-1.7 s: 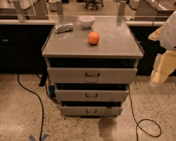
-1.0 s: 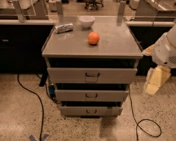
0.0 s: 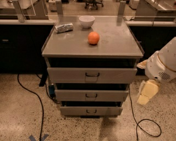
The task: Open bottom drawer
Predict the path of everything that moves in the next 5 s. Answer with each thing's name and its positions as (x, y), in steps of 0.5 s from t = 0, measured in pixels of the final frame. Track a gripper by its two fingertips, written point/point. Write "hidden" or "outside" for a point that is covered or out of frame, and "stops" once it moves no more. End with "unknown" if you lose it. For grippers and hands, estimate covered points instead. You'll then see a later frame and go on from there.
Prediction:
white robot gripper with yellow fingers: (140, 105)/(137, 66) (124, 111)/(128, 77) (108, 116)/(118, 88) (105, 120)/(117, 93) (103, 123)/(115, 99) (101, 127)/(114, 105) (100, 129)/(113, 110) (100, 130)/(112, 112) (100, 131)/(112, 113) (102, 133)/(113, 113) (103, 134)/(113, 113)

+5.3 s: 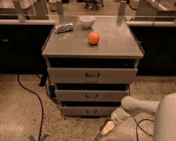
white robot gripper with yellow fingers: (103, 133)/(112, 113) (103, 132)/(111, 111) (103, 131)/(110, 112) (102, 130)/(109, 111) (100, 127)/(108, 107) (99, 124)/(108, 104) (99, 123)/(108, 103) (100, 122)/(107, 104) (100, 123)/(107, 104) (99, 124)/(106, 105) (99, 124)/(106, 106)

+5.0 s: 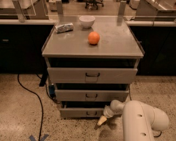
gray drawer with black handle: (91, 110) (91, 114) (91, 115) (91, 116) (91, 116) (91, 118) (91, 118) (91, 120) (91, 123) stops
white robot gripper with yellow fingers: (99, 124)/(106, 106) (100, 129)/(106, 113) (100, 131)/(106, 115) (101, 133)/(106, 116) (101, 135)/(107, 116) (103, 138)/(108, 119) (103, 139)/(108, 120) (105, 140)/(109, 122) (108, 140)/(111, 129) (109, 140)/(111, 130) (109, 140)/(112, 131)

